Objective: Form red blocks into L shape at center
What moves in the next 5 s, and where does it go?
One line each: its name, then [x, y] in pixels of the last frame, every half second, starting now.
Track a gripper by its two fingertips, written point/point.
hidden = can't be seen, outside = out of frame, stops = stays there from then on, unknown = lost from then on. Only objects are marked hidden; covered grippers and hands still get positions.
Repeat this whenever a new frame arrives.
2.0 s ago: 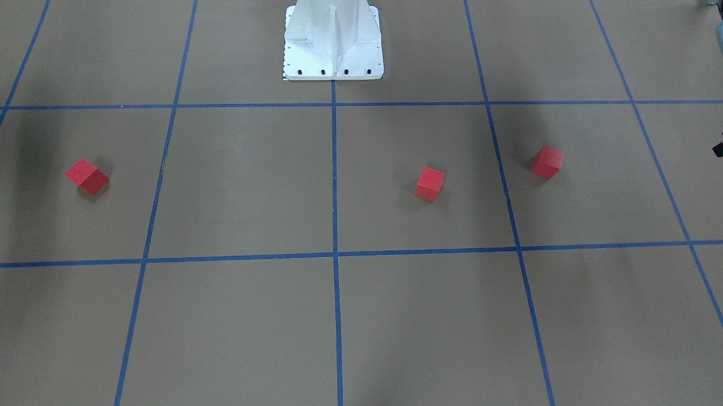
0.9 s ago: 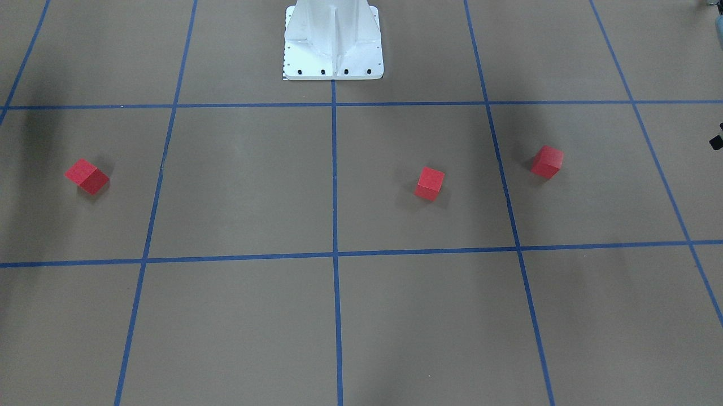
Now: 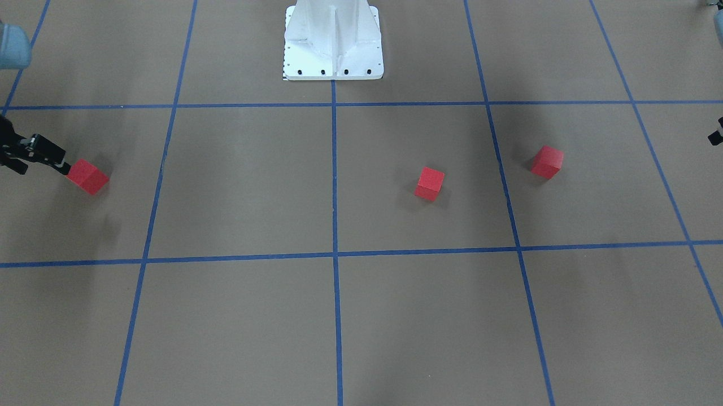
red block: [87, 177] [87, 177] [87, 177] [90, 177] [93, 177] [111, 176] [194, 170] [257, 171] [307, 176] [325, 181] [331, 188]
robot's left gripper: outside/[713, 142] outside/[713, 141] outside/[712, 140] outside/[712, 138] outside/[712, 138] outside/[711, 136] outside/[707, 133] outside/[702, 128] outside/[698, 122] stops
robot's right gripper: [70, 172]/[31, 171] [97, 176]/[63, 167] [99, 177]/[68, 163] [97, 178]/[68, 163] [98, 180]/[73, 167] [113, 177]/[96, 170] [202, 175]/[181, 169] [285, 161]/[262, 158] [328, 170]/[305, 168] [341, 186]/[319, 184] [344, 193]/[322, 192]

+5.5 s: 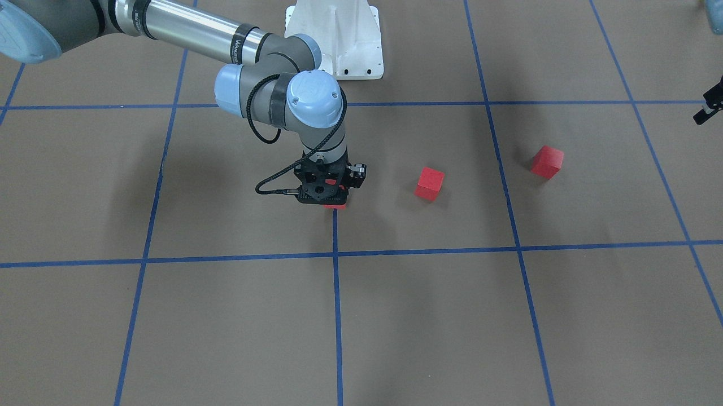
robot's left gripper: outside/[698, 122] outside/[698, 122] outside/[698, 122] outside/[698, 122] [706, 141]/[669, 134] [611, 158]/[572, 148] [503, 166]/[463, 153] [459, 172]/[422, 160] [453, 180]/[417, 168] [445, 187]/[408, 175] [445, 190]/[410, 179]
robot's right gripper: [345, 193]/[323, 192] [344, 192]/[322, 192] [343, 192]/[322, 192] [350, 192]/[317, 191] [350, 184]/[309, 185] [255, 170]/[214, 171] [162, 175]/[119, 179] [147, 178]/[103, 182] stops

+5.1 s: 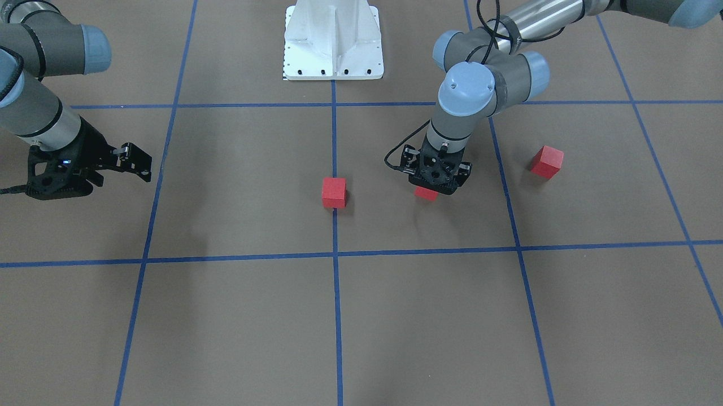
red block: [429, 184] [428, 188] [412, 198] [386, 205] [360, 212] [337, 217] [335, 215] stops
robot's left gripper: [444, 190]/[411, 179] [438, 193]/[417, 186] [426, 201]/[403, 196] [386, 224]/[362, 221] [362, 234]/[338, 232] [348, 227]/[325, 225] [344, 222]/[320, 219] [344, 220]/[321, 218] stops

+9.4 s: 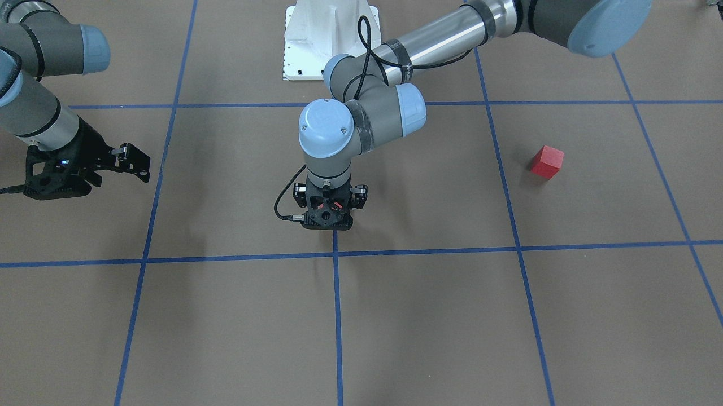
robot's left gripper: [346, 213]/[318, 212] [356, 208]/[316, 206] [402, 182]/[362, 177] [505, 169]/[465, 160] [576, 175]/[535, 161] [586, 182]/[547, 168] [581, 182]/[542, 171] [564, 181]/[528, 170] [564, 180]/[528, 168] [561, 177]/[525, 166] [558, 176]/[526, 165]

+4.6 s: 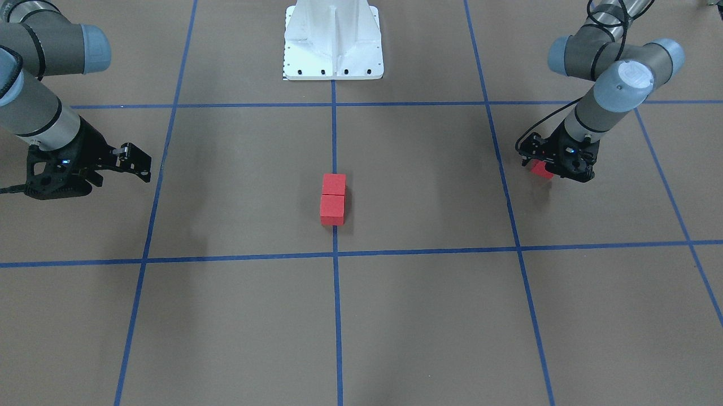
red block: [546, 164] [545, 163] [544, 162] [511, 168] [473, 175] [436, 186] [400, 197] [379, 204] [372, 207] [369, 211] [366, 210]
robot's left gripper: [560, 176]/[525, 165] [558, 175]/[526, 165] [551, 174]/[530, 167] [524, 179]/[502, 173] [475, 183]/[452, 185] [430, 195]/[410, 206] [408, 202]/[397, 221] [390, 199]/[386, 221] [381, 202]/[381, 224] [376, 204]/[379, 225] [371, 202]/[375, 223]

